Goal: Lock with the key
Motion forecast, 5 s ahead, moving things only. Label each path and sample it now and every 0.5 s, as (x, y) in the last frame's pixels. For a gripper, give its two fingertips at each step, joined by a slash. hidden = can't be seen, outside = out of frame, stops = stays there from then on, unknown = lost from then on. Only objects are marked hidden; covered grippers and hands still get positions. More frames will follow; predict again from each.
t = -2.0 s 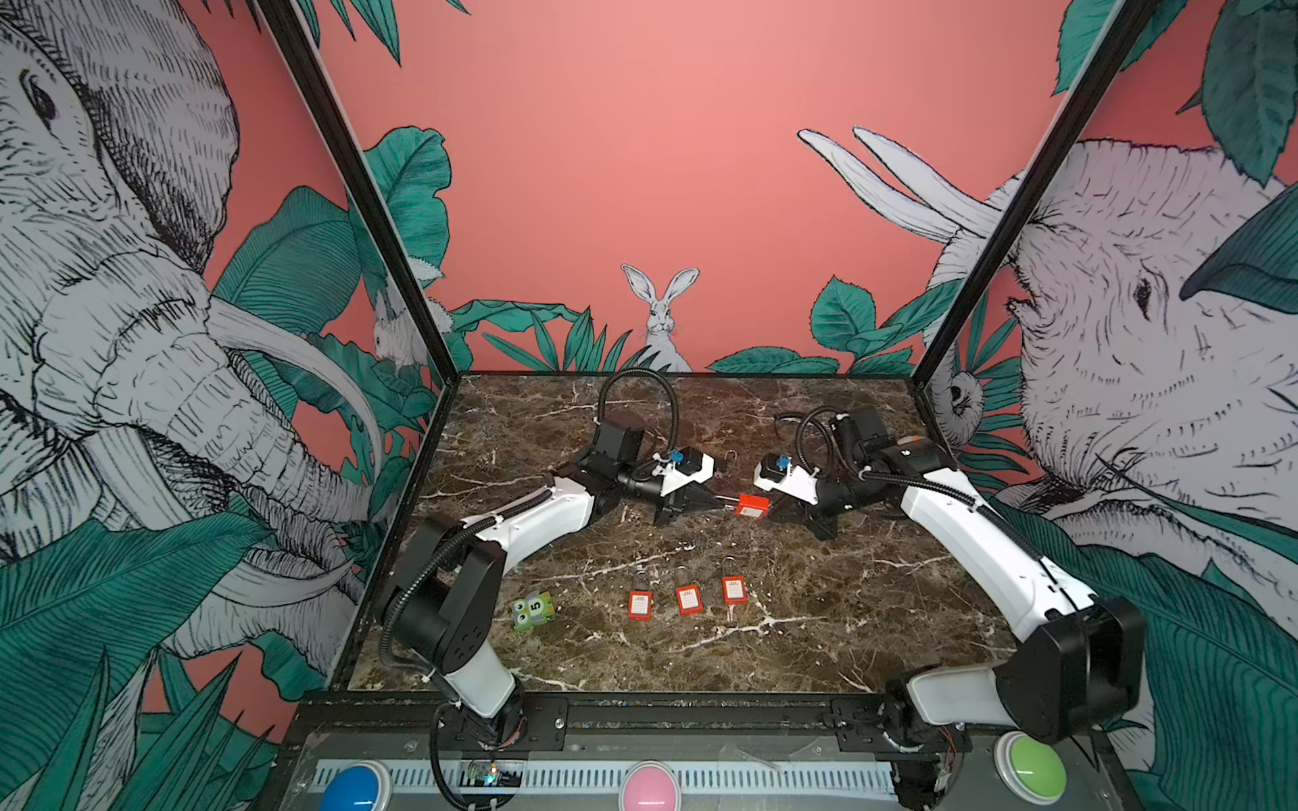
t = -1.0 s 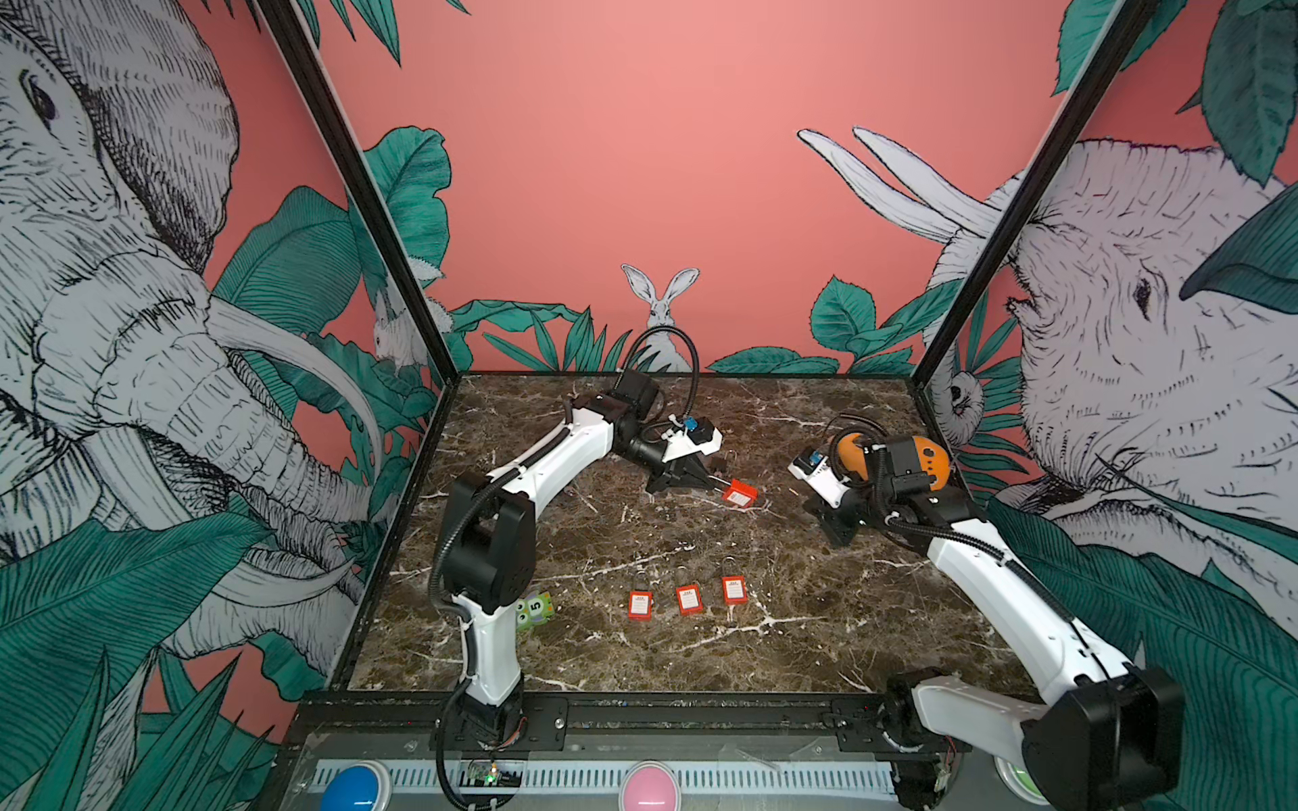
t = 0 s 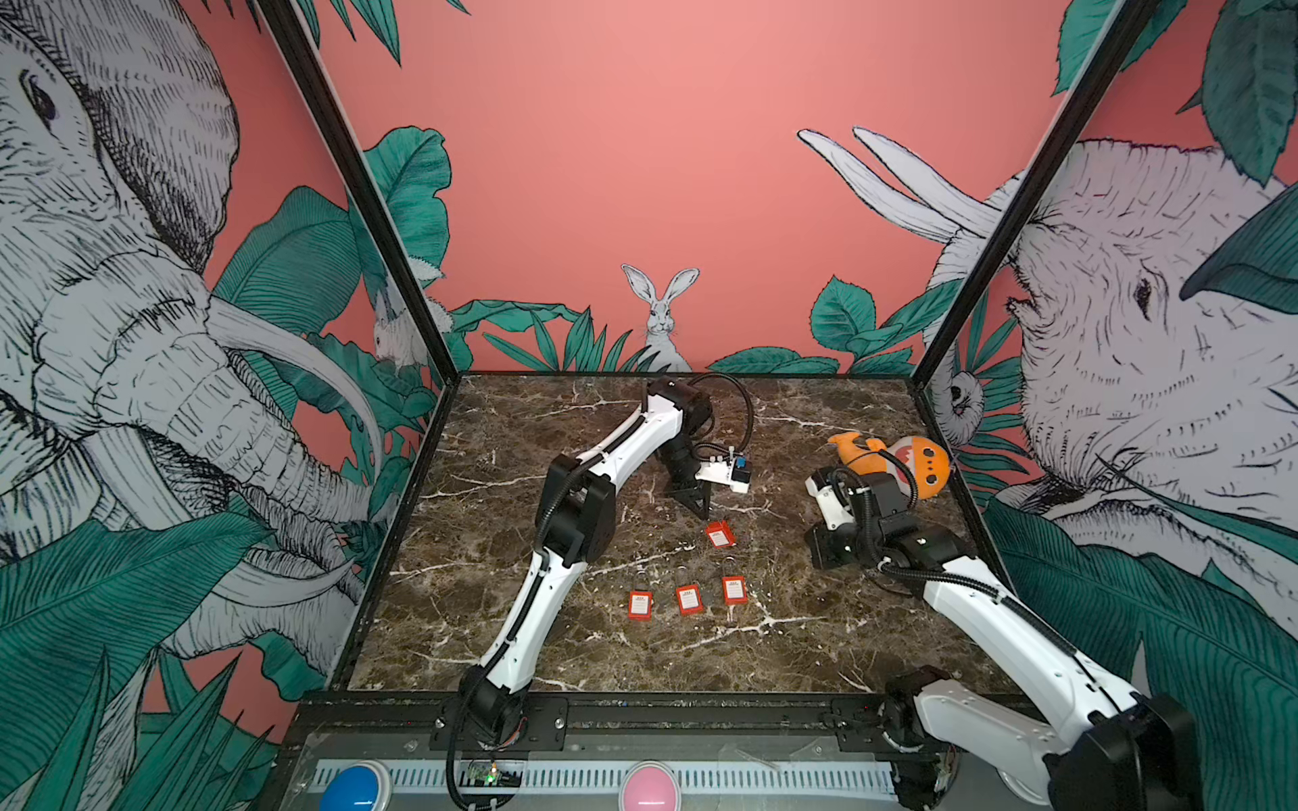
left gripper: (710, 517)/(704, 521) (709, 522)/(703, 526) (712, 523)/(706, 527) (716, 514)/(708, 518) (719, 505)/(710, 509) (702, 490)/(694, 497) (686, 472)/(678, 482) (667, 459)/(656, 475) (649, 456)/(640, 473) stops
right gripper: (807, 537)/(815, 556) (798, 537)/(804, 558) (791, 538)/(795, 558) (780, 540)/(785, 559) (769, 543)/(775, 559) (747, 535)/(753, 550) (734, 530)/(740, 544) (729, 489)/(735, 506) (715, 469)/(720, 485) (705, 466)/(709, 479) (703, 466)/(706, 476)

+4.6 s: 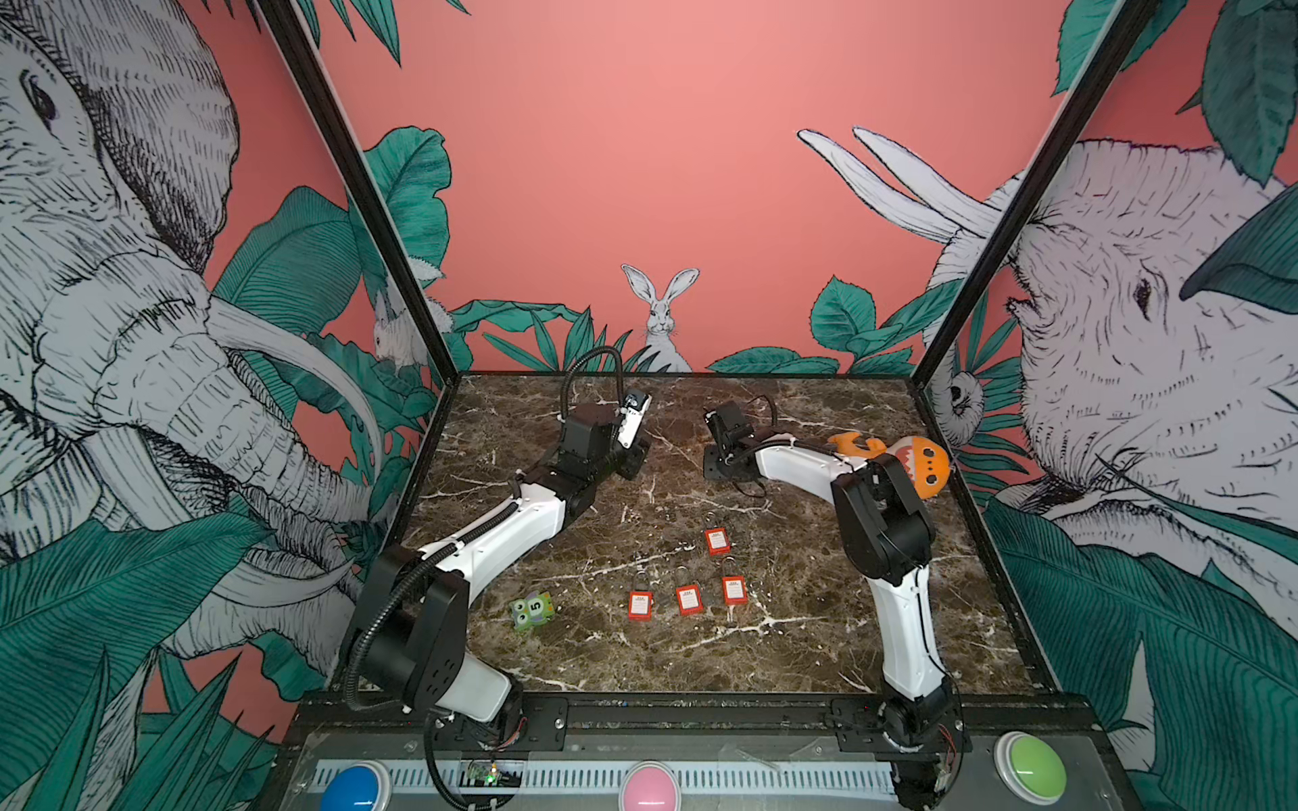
small black padlock: (641, 472) (641, 472) (641, 472) (645, 469) (660, 474) (683, 479) (704, 482) (714, 485) (719, 489) stops
left gripper: (647, 458)/(639, 472) (647, 460)/(640, 471) (647, 462)/(641, 471) (651, 462)/(645, 470) (661, 470)/(657, 476) (679, 477)/(677, 483) (698, 478)/(698, 484) (708, 481)/(708, 487) (713, 485)/(713, 491) (718, 488)/(717, 494) (722, 490)/(720, 496)
right gripper: (704, 466)/(708, 478) (703, 465)/(706, 475) (702, 464)/(704, 471) (703, 470)/(705, 476) (705, 464)/(707, 470) (716, 483)/(718, 489) (719, 497)/(721, 503) (720, 503)/(722, 509) (723, 503)/(725, 509) (737, 502)/(739, 508) (747, 500)/(749, 506)

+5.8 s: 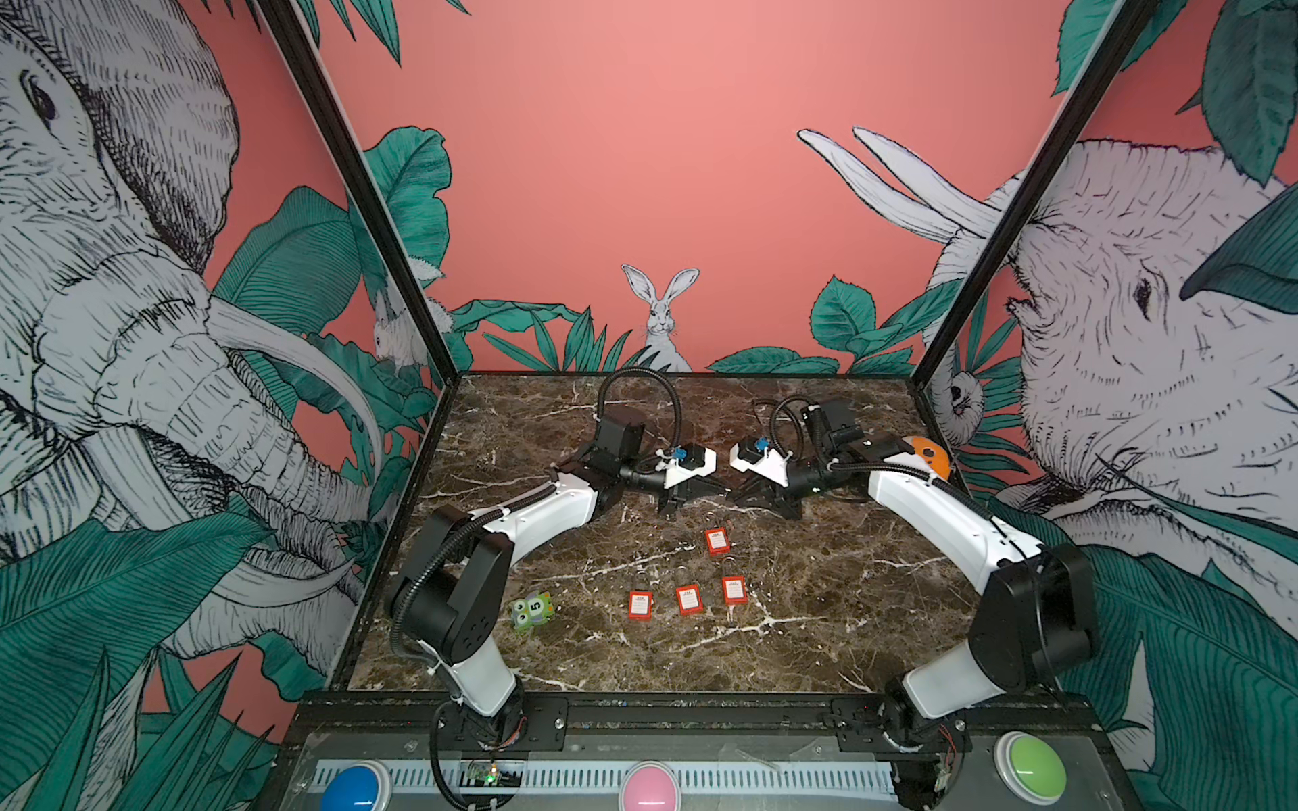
right gripper: (732, 495)/(734, 501) (730, 495)/(732, 501) (730, 496)/(732, 502) (730, 496)/(732, 502) (730, 495)/(732, 501) (730, 495)/(732, 501) (739, 500)/(741, 506) (748, 505)/(750, 511) (741, 507)/(743, 513) (748, 508)/(750, 515) (765, 507)/(767, 513)

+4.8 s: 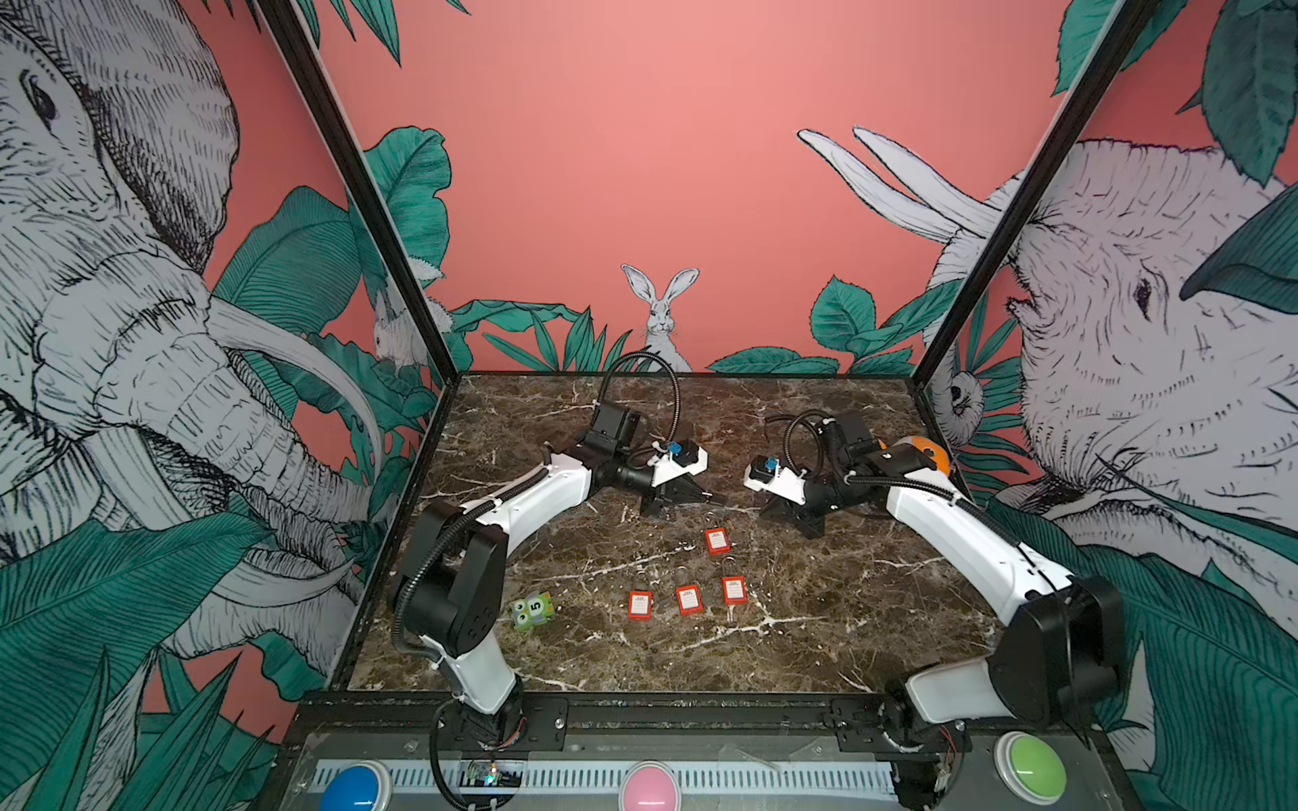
small black padlock: (714, 499) (699, 515) (680, 548) stops
left gripper: (708, 495)/(706, 501) (694, 508)/(689, 514) (676, 540)/(670, 544) (672, 541)/(665, 545) (676, 539)/(665, 543) (679, 537)/(665, 541) (652, 483)/(643, 492) (628, 469)/(618, 483) (610, 463)/(601, 483) (585, 453)/(582, 471) (583, 447)/(583, 465)
right gripper: (759, 511)/(760, 517) (770, 505)/(772, 512) (767, 515)/(769, 524) (766, 516)/(770, 526) (762, 521)/(767, 532) (759, 525)/(765, 537) (732, 532)/(738, 546) (692, 538)/(700, 552) (684, 538)/(692, 552) (684, 508)/(692, 522) (675, 485)/(683, 500)

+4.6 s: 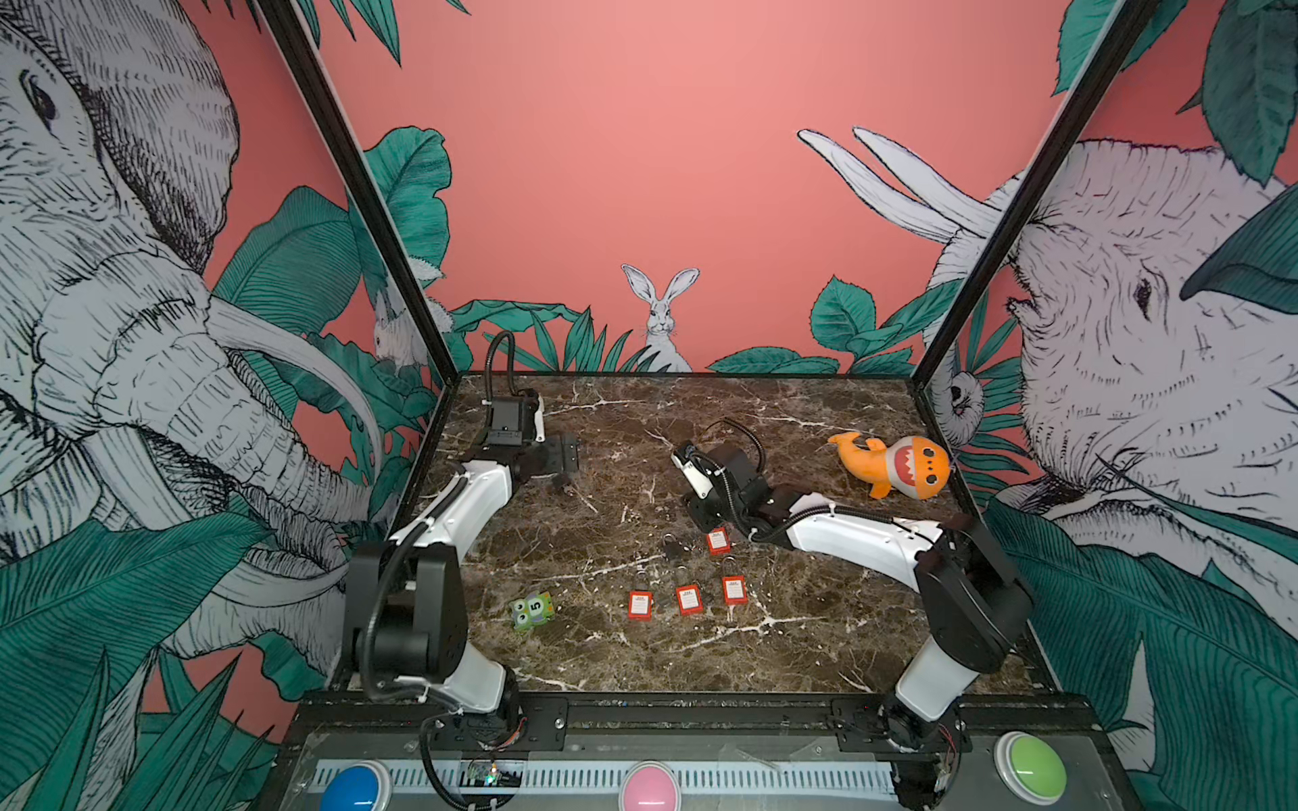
left gripper: (580, 450)/(578, 468) (584, 446)/(584, 464) (588, 452)/(588, 470) (619, 460)/(623, 476) (624, 462)/(627, 478) (629, 464)/(632, 481) (635, 466)/(637, 483) (630, 461)/(632, 476) (623, 451)/(625, 468) (623, 467)/(626, 482) (616, 470)/(618, 481)
right gripper: (684, 501)/(692, 515) (673, 481)/(681, 497) (671, 485)/(679, 501) (663, 497)/(671, 511) (662, 499)/(671, 512) (662, 501)/(670, 514) (661, 503)/(669, 515) (655, 501)/(664, 513) (645, 499)/(655, 509) stops

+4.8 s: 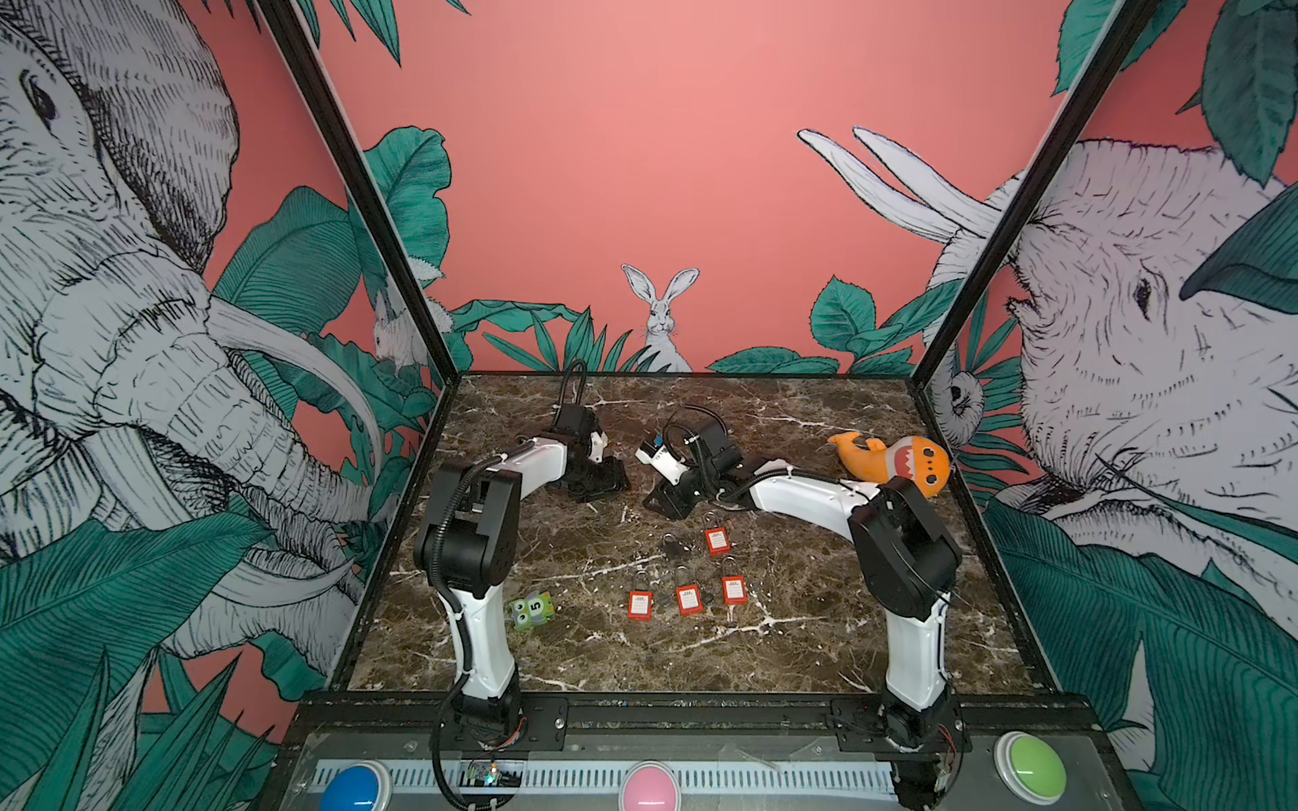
small black padlock: (609, 487) (594, 473) (580, 460) (572, 464) (572, 464) (572, 464) (572, 464) (573, 466) (590, 469) (644, 488) (670, 494)
left gripper: (625, 474)/(627, 487) (603, 463)/(604, 473) (582, 452)/(582, 460) (572, 456)/(572, 464) (572, 458)/(572, 466) (572, 458)/(572, 466) (572, 458)/(572, 466) (573, 461)/(573, 470) (589, 463)/(589, 471) (640, 484)/(638, 492) (665, 489)/(664, 497)
right gripper: (643, 501)/(653, 511) (625, 495)/(635, 505) (606, 489)/(617, 499) (596, 501)/(607, 511) (598, 503)/(608, 513) (600, 501)/(606, 509) (600, 501)/(605, 507) (608, 504)/(612, 510) (642, 496)/(646, 502) (689, 482)/(691, 488) (696, 497)/(698, 503)

